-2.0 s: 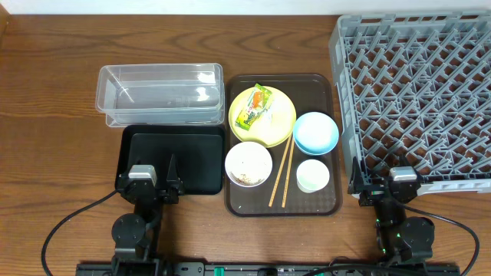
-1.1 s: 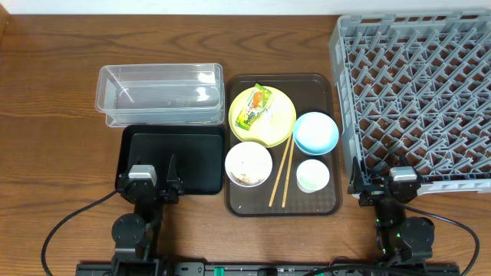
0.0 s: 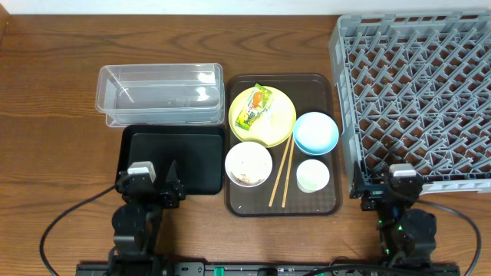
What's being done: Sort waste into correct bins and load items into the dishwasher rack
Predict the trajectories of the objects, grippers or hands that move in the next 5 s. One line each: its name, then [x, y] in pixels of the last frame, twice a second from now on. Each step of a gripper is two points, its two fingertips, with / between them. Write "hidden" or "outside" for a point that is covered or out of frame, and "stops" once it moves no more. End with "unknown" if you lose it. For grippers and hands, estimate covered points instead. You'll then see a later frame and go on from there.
crumpled white tissue: [266, 117] [266, 117] [266, 117] [266, 117] hidden hidden hidden hidden hidden [199, 92] [199, 92]
robot's left gripper: [143, 164]/[174, 162] [136, 151]/[170, 147] [154, 115]/[187, 114] [235, 85]/[262, 98] [259, 117]/[274, 127] [263, 127]/[264, 127] [235, 78]/[236, 79] [172, 80]/[189, 78] [219, 81]/[241, 88] [236, 101]/[257, 113] [239, 114]/[250, 121]
robot's right gripper: [356, 163]/[398, 161] [369, 154]/[414, 155] [360, 146]/[403, 145] stops

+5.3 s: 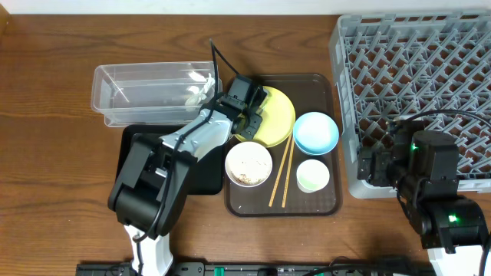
green snack wrapper: hidden [193, 50] hidden hidden [165, 97] stops
pale pink bowl: [249, 164] [249, 164] [249, 164] [249, 164] [249, 164] [249, 164] [241, 158] [230, 153] [210, 157] [202, 159] [193, 159]
leftover rice: [248, 169] [248, 169] [248, 169] [248, 169] [248, 169] [248, 169] hidden hidden [198, 168] [188, 174] [189, 174]
robot's left gripper: [247, 120]/[248, 120] [195, 74]/[196, 74] [157, 93]/[178, 76] [218, 114]/[250, 113] [260, 155]/[277, 160] [265, 163]/[272, 165] [266, 170]/[267, 170] [244, 148]/[245, 148] [215, 154]/[215, 154] [196, 146]/[196, 146] [182, 142]/[181, 141]

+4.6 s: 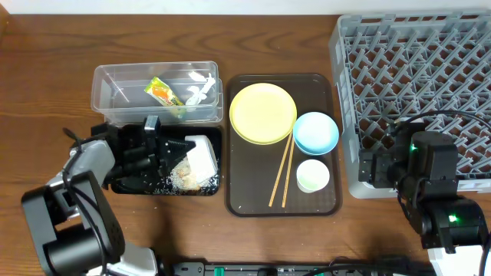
pale pink bowl: [200, 159] [192, 159] [192, 159] [192, 152] [216, 132] [243, 106] [263, 110] [274, 107] stops
white cup: [312, 176] [312, 176] [312, 176] [312, 176] [312, 176] [312, 176] [312, 176] [312, 176] [305, 179] [293, 174] [282, 105]
robot's left gripper: [194, 145]/[194, 145] [180, 142]/[180, 141] [180, 142]/[180, 141] [188, 141]/[188, 141] [225, 135]/[226, 135] [265, 106]/[266, 106] [265, 115]/[272, 117] [260, 131]/[283, 139] [280, 164]/[300, 169] [285, 174]/[286, 174] [276, 106]/[277, 106]
robot's right gripper: [361, 152]/[405, 151] [361, 152]/[405, 151] [361, 152]/[405, 151] [361, 151]/[405, 151] [361, 151]/[405, 151] [361, 151]/[405, 151] [361, 151]/[405, 151] [361, 151]/[405, 150] [361, 151]/[405, 150] [361, 151]/[405, 150] [322, 145]/[354, 136]

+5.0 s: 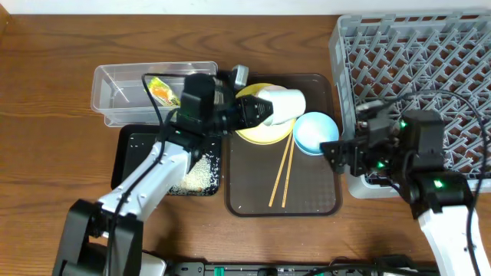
white cup: [282, 105] [292, 127] [291, 131] [301, 130] [384, 120] [430, 144] [423, 153] [424, 146] [423, 143] [418, 146] [418, 147]
robot's left gripper: [276, 106]/[277, 106] [289, 131]/[289, 131] [290, 135]/[291, 135] [272, 141]/[281, 140] [209, 133]/[226, 133] [190, 132]/[209, 130] [190, 132]/[209, 130] [189, 132]/[209, 130] [189, 132]/[209, 130] [187, 132]/[211, 131] [182, 143]/[206, 141]
robot's right gripper: [322, 145]/[354, 136] [297, 144]/[305, 118] [299, 143]/[301, 126] [307, 136]/[318, 126] [385, 124]/[409, 125] [428, 137]/[451, 145] [419, 136]/[440, 144] [418, 138]/[439, 146] [425, 125]/[447, 133] [410, 132]/[439, 143] [399, 113]/[419, 120]

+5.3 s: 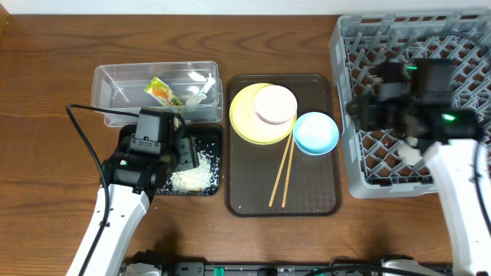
light blue bowl: [315, 133] [314, 136] [313, 139] [311, 143] [352, 76] [393, 9] [391, 31] [389, 31] [376, 43] [363, 54] [361, 56]
wooden chopstick: [280, 171] [278, 169] [273, 167] [269, 164] stops
wooden chopstick: [288, 170] [286, 169] [281, 166] [277, 164] stops
robot's right gripper: [346, 107]/[366, 105] [314, 121]/[332, 115] [326, 136]/[331, 135] [334, 137]/[334, 137] [388, 51]/[388, 51] [423, 18]/[423, 18] [406, 37]/[406, 37] [404, 37]/[404, 37] [390, 44]/[390, 44] [362, 75]/[375, 73] [302, 83]/[320, 80]

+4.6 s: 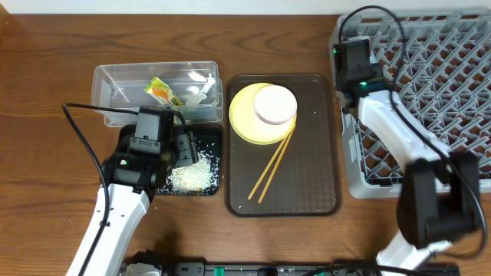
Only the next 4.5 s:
pale pink bowl: [275, 105] [275, 105] [284, 93] [328, 58] [412, 18] [437, 22] [416, 36] [403, 49] [397, 54] [397, 54]
robot's left gripper: [164, 148]/[191, 144] [164, 148]/[191, 143] [164, 148]/[191, 143] [164, 148]/[191, 144] [164, 148]/[191, 143] [164, 148]/[191, 143] [165, 149]/[192, 145] [162, 149]/[191, 144] [151, 148]/[182, 143] [150, 150]/[181, 145]
robot's right gripper: [355, 75]/[374, 73] [293, 91]/[308, 89] [292, 109]/[292, 109] [359, 48]/[359, 48] outside [446, 28]/[446, 28] [423, 48]/[423, 48] [386, 62]/[412, 58] [296, 99]/[307, 98] [293, 113]/[298, 113]

